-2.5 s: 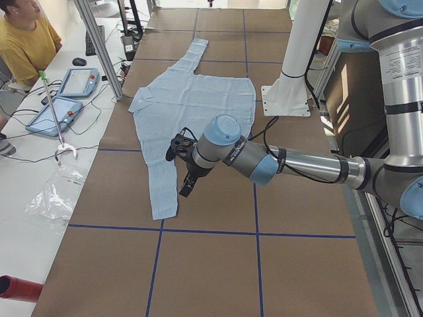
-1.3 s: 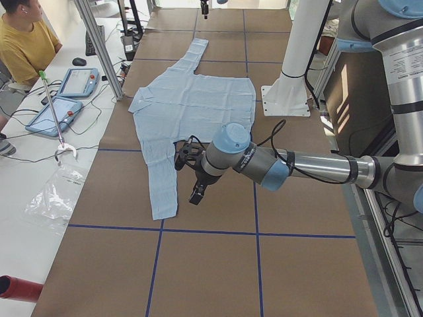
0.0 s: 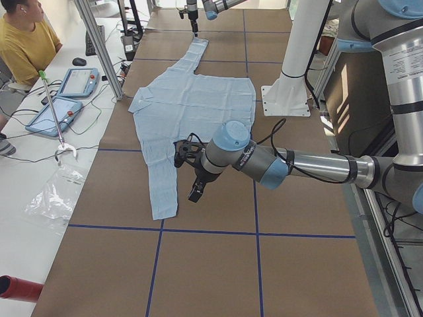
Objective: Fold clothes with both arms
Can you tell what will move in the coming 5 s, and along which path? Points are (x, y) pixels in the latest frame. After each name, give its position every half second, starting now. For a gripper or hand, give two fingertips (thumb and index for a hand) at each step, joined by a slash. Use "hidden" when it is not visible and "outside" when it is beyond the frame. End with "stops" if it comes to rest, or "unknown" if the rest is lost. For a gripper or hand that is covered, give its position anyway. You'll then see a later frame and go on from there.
robot's right gripper: (197, 38)/(194, 34) (197, 40)/(195, 36) (197, 41)/(195, 37) (196, 40)/(196, 39) (195, 40)/(195, 40) (194, 38)/(194, 38) (192, 47)/(192, 47) (184, 68)/(184, 68) (170, 89)/(170, 89) (168, 101)/(168, 101) (170, 105)/(170, 105)

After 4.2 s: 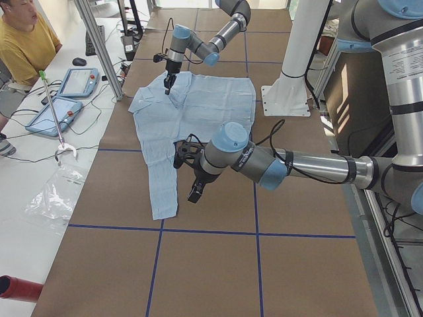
robot's left gripper: (190, 198)/(199, 177) (190, 198)/(198, 177) (183, 205)/(191, 183) (156, 213)/(164, 191) (149, 209)/(155, 189) (148, 213)/(154, 194) (154, 214)/(159, 197) (157, 219)/(161, 204) (159, 218)/(162, 207) (159, 209)/(159, 209) (154, 181)/(154, 181)
robot's right gripper: (167, 95)/(167, 95) (169, 104)/(169, 104) (170, 106)/(171, 105) (168, 106)/(173, 102) (181, 94)/(186, 90) (193, 81)/(197, 78) (196, 74)/(200, 71) (196, 74)/(200, 71) (196, 74)/(200, 71) (196, 73)/(200, 70) (199, 68)/(203, 66)

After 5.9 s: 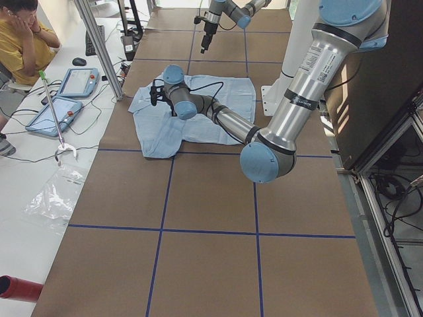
robot's left gripper: (174, 113)/(174, 113) (177, 91)/(177, 91) (172, 79)/(172, 79) (175, 74)/(175, 73) (183, 77)/(183, 64) (196, 88)/(195, 72) (196, 93)/(195, 76) (196, 96)/(196, 80) stops
robot's right gripper: (202, 54)/(206, 51) (203, 49)/(206, 45) (204, 46)/(207, 42) (205, 46)/(208, 42) (212, 58)/(216, 54) (228, 73)/(233, 69) (235, 77)/(242, 72) (238, 78)/(245, 73) (241, 80)/(247, 75) (244, 82)/(249, 77) (245, 82)/(249, 79)

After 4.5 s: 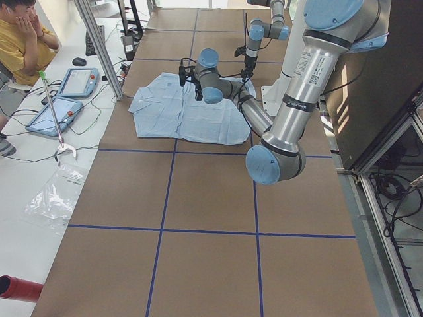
robot's left gripper: (196, 98)/(195, 82) (196, 99)/(195, 82) (199, 106)/(197, 90) (221, 120)/(218, 105) (242, 132)/(236, 119) (248, 137)/(242, 125) (248, 140)/(243, 130) (246, 139)/(243, 134) (245, 133)/(244, 133) (251, 119)/(251, 119) (258, 110)/(258, 110)
robot's right gripper: (243, 82)/(249, 77) (245, 82)/(249, 79) (247, 81)/(247, 81) (247, 76)/(247, 76) (247, 72)/(247, 72) (247, 71)/(247, 71) (247, 71)/(247, 71) (248, 71)/(248, 71) (248, 71)/(248, 71) (251, 66)/(251, 66) (252, 61)/(252, 61)

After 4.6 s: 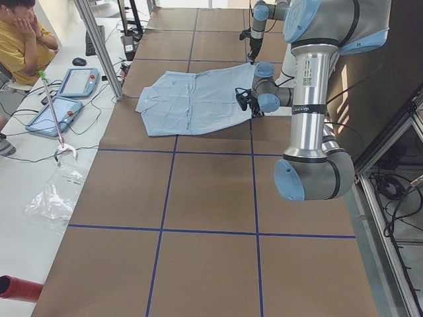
light blue shirt: (197, 101) (194, 101) (191, 100) (188, 100) (184, 99) (180, 99) (178, 100) stops
robot's left gripper: (253, 117)/(253, 117) (257, 109)/(257, 109) (235, 98)/(235, 98) (214, 97)/(214, 97) (192, 100)/(192, 100) (175, 106)/(175, 106) (162, 118)/(162, 118) (154, 128)/(154, 128) (152, 129)/(152, 129) (152, 129)/(152, 126) (154, 124)/(153, 119)
robot's right gripper: (252, 65)/(252, 65) (250, 60)/(250, 60) (235, 52)/(235, 52) (220, 43)/(220, 43) (206, 45)/(206, 45) (190, 51)/(190, 51) (174, 58)/(174, 58) (169, 64)/(169, 64) (169, 66)/(169, 66) (168, 67)/(169, 67) (167, 65)/(174, 62)

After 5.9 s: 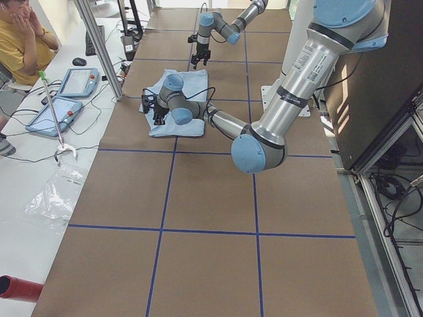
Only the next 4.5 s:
light blue shirt: (176, 102) (176, 102) (177, 102) (177, 102) (185, 97) (196, 91) (209, 88) (217, 87) (221, 86) (225, 85)
human hand on the left: (14, 22)/(13, 14) (14, 22)/(13, 14) (14, 22)/(13, 14) (14, 21)/(13, 13) (17, 26)/(18, 20) (21, 32)/(24, 27) outside outside outside outside
robot's left gripper: (156, 125)/(155, 120) (156, 125)/(155, 120) (156, 126)/(155, 121) (156, 127)/(155, 122) (157, 127)/(156, 122) (162, 120)/(161, 115) (168, 120)/(167, 115) (179, 122)/(178, 116) (202, 120)/(199, 111) (218, 120)/(214, 111)
robot's right gripper: (195, 70)/(204, 66) (200, 73)/(208, 69) (202, 74)/(207, 71) (205, 73)/(205, 73) (213, 66)/(213, 66) (228, 59)/(228, 59) (245, 62)/(245, 62) (268, 62)/(268, 62) (266, 63)/(269, 59) (227, 57)/(235, 53)

